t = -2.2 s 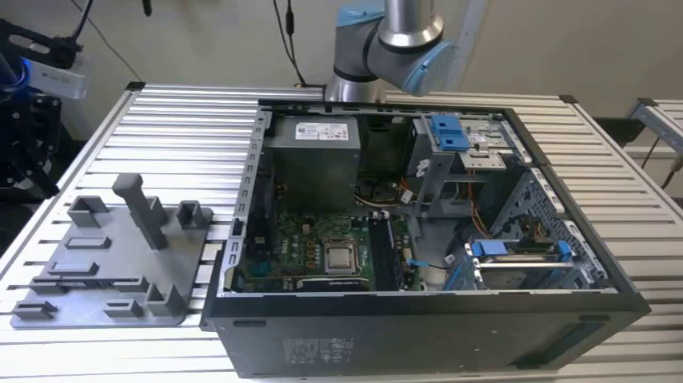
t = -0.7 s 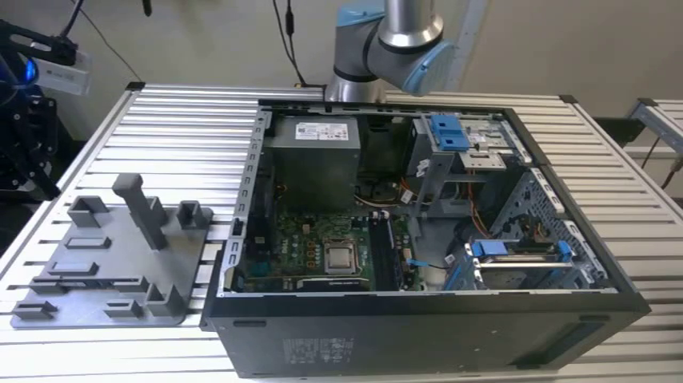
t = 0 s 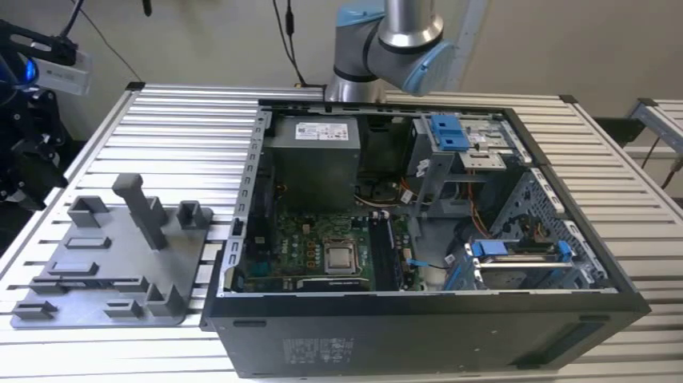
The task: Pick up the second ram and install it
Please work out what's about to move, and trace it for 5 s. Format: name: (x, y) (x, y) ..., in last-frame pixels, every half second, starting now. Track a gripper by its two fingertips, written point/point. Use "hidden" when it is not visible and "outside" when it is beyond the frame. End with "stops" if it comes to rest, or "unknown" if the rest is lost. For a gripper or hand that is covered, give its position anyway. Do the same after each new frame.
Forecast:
gripper: (58, 190)/(43, 209) (60, 189)/(41, 211) (63, 193)/(45, 215) (65, 196)/(48, 218) (67, 199)/(50, 221) (68, 202)/(52, 224) (69, 205)/(53, 227) (71, 209)/(55, 230) (72, 211)/(57, 233) (73, 214)/(58, 236) (74, 218)/(59, 240)

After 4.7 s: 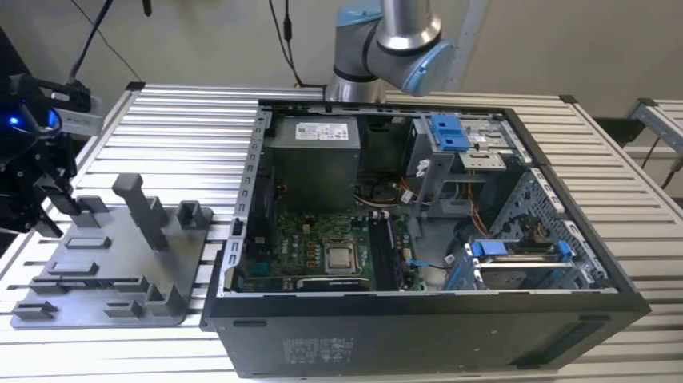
gripper: (74, 216)/(59, 238) (74, 220)/(59, 241) (75, 223)/(61, 244) (76, 229)/(63, 250) (78, 236)/(64, 258) (79, 243)/(67, 265) (82, 248)/(69, 270) (85, 251)/(73, 274) (88, 255)/(77, 277) (90, 258)/(80, 280) (91, 260)/(82, 282)

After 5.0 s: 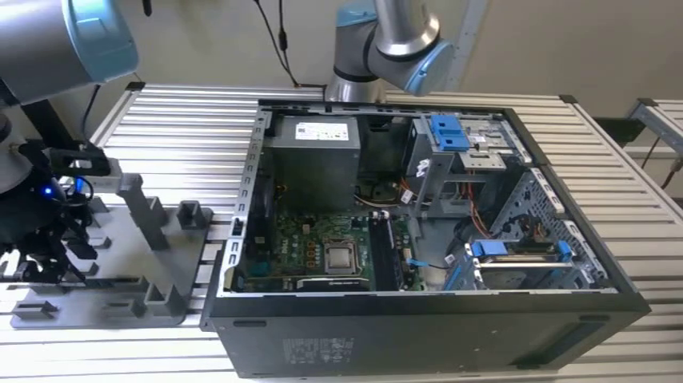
gripper: (91, 260)/(82, 282) (93, 264)/(84, 285) (95, 266)/(86, 288) (96, 268)/(88, 290) (97, 270)/(89, 292) (98, 272)/(90, 293) (98, 272)/(90, 293) (98, 272)/(90, 293) (97, 275)/(92, 291) (96, 278)/(93, 288) (95, 280)/(94, 285)

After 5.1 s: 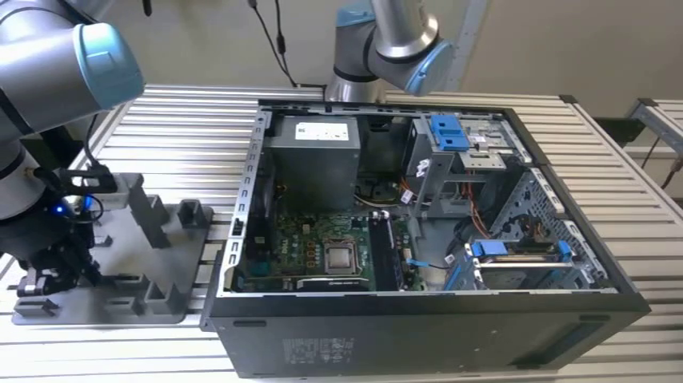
RAM stick: (87, 281) (87, 280) (87, 280) (87, 280) (87, 279) (85, 276) (83, 274) (81, 272) (79, 270) (78, 267) (77, 264)
gripper: (95, 281)/(94, 285) (95, 281)/(94, 284) (95, 282)/(94, 284) (95, 281)/(94, 284) (94, 280)/(93, 283) (91, 277)/(90, 280) (89, 275)/(88, 278) (88, 273)/(87, 276) (86, 270)/(85, 273) (85, 267)/(83, 270) (84, 264)/(82, 267)

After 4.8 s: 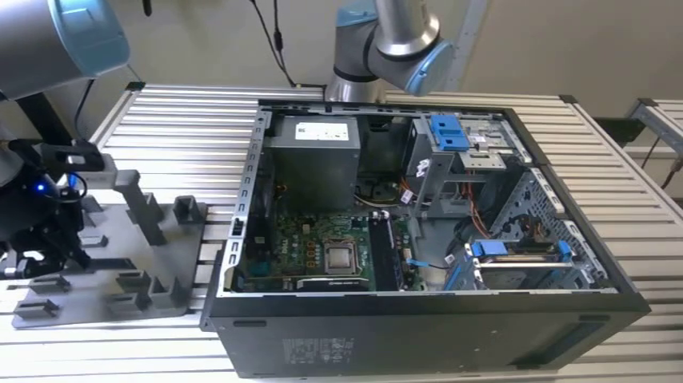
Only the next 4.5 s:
RAM stick: (77, 265) (77, 262) (77, 260) (76, 260) (75, 259) (74, 258) (74, 257) (72, 256) (71, 254) (69, 252)
gripper: (84, 265)/(83, 268) (83, 263)/(82, 266) (82, 262)/(81, 265) (81, 261)/(80, 264) (80, 260)/(79, 263) (80, 260)/(78, 263) (78, 259)/(77, 261) (77, 257)/(76, 260) (75, 255)/(74, 258) (73, 253)/(72, 256)

